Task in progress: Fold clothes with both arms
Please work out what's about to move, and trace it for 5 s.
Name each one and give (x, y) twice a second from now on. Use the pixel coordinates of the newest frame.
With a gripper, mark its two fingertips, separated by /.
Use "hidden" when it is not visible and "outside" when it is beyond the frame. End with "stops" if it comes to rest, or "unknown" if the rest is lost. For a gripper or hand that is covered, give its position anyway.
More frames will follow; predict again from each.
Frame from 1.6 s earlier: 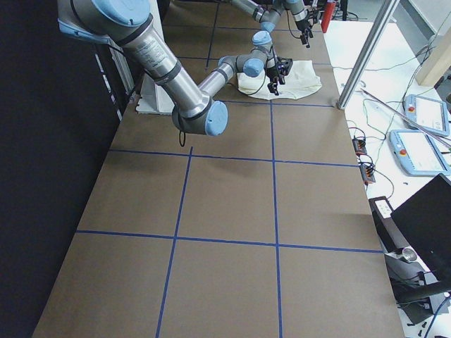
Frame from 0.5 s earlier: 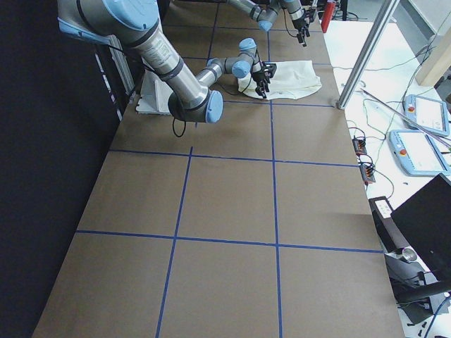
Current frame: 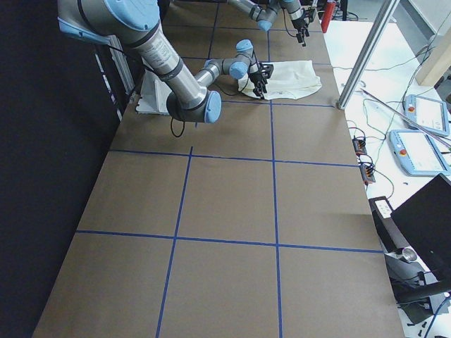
cream shirt: (280, 80) (279, 82) (277, 85) (274, 89) (266, 97) (261, 102) stops
robot's right gripper: (265, 93)/(263, 99) (265, 95)/(263, 99) (265, 96)/(265, 97) (253, 107)/(253, 108) (239, 117)/(239, 119) (237, 98)/(237, 108) (235, 96)/(238, 105) (235, 102)/(239, 108) (233, 103)/(237, 108) (232, 103)/(236, 109) (235, 108)/(240, 113)

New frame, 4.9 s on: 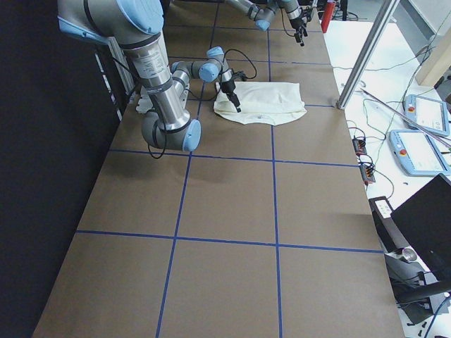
robot's right gripper: (234, 107)/(239, 112) (234, 119)/(240, 124) (239, 116)/(244, 123) (254, 94)/(259, 103) (260, 93)/(265, 103) (263, 100)/(266, 108) (264, 104)/(265, 106) (265, 108)/(265, 108) (263, 116)/(263, 116) (269, 108)/(272, 116) (281, 101)/(285, 110)

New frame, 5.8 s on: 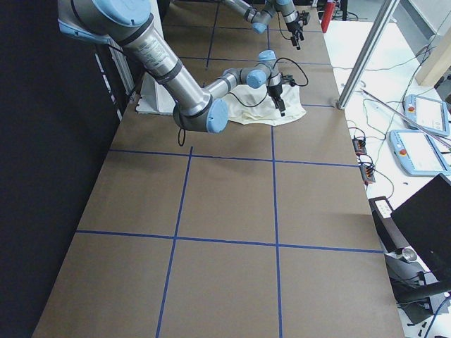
robot's left gripper: (303, 41)/(299, 50) (303, 41)/(299, 50) (303, 42)/(299, 51) (296, 48)/(293, 55) (271, 56)/(269, 61) (242, 66)/(241, 69) (227, 73)/(228, 75) (222, 79)/(224, 80) (218, 82)/(220, 84) stops
robot's right gripper: (278, 109)/(283, 116) (281, 114)/(287, 121) (292, 127)/(300, 132) (288, 114)/(294, 123) (257, 102)/(258, 115) (238, 91)/(233, 106) (231, 96)/(224, 112) stops

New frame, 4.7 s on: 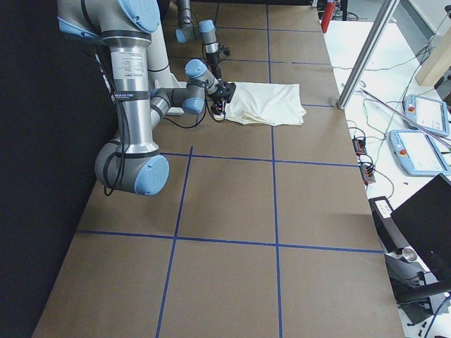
robot's right gripper: (231, 97)/(225, 113) (231, 97)/(225, 113) (231, 97)/(225, 113) (231, 98)/(225, 114) (231, 100)/(225, 116) (230, 97)/(222, 110) (227, 100)/(217, 111) (227, 103)/(216, 114) (225, 104)/(215, 114) (227, 105)/(218, 114) (228, 105)/(221, 112)

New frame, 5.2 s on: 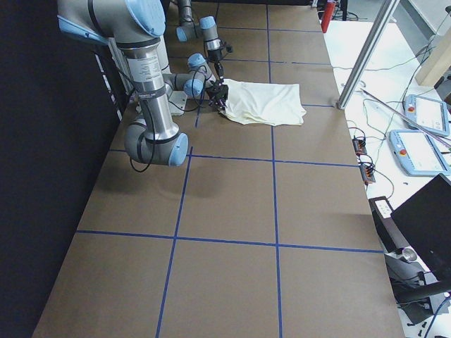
cream shirt: (261, 103) (251, 99) (240, 97) (234, 99) (237, 102) (240, 104) (241, 104) (241, 105) (242, 106) (244, 108) (245, 110)
robot's left gripper: (223, 83)/(223, 83) (221, 73)/(221, 73) (211, 50)/(211, 50) (225, 54)/(225, 54) (251, 66)/(251, 66) (259, 77)/(259, 77) (260, 76)/(260, 79) (264, 67)/(262, 73) stops
robot's right gripper: (226, 108)/(224, 110) (224, 97)/(224, 97) (208, 78)/(208, 78) (220, 86)/(220, 86) (245, 98)/(244, 98) (253, 111)/(253, 111) (257, 110)/(254, 114) (256, 96)/(251, 108) (244, 97)/(243, 108) (251, 107)/(250, 117) (280, 113)/(279, 122)

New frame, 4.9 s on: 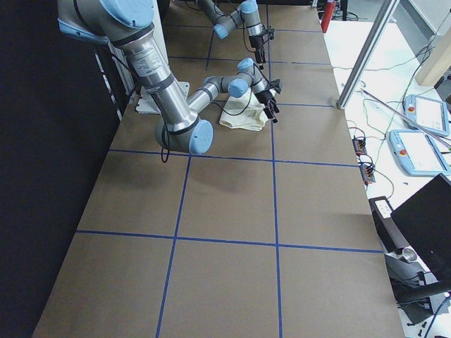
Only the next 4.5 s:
robot's left gripper: (264, 64)/(262, 70) (264, 67)/(259, 71) (258, 75)/(248, 77) (252, 81)/(240, 80) (252, 83)/(239, 81) (248, 86)/(235, 84) (247, 88)/(234, 87) (241, 89)/(238, 88) (235, 88)/(235, 87) (243, 83)/(233, 80)
robot's right gripper: (277, 113)/(276, 122) (291, 103)/(290, 116) (293, 102)/(292, 115) (293, 102)/(291, 116) stops

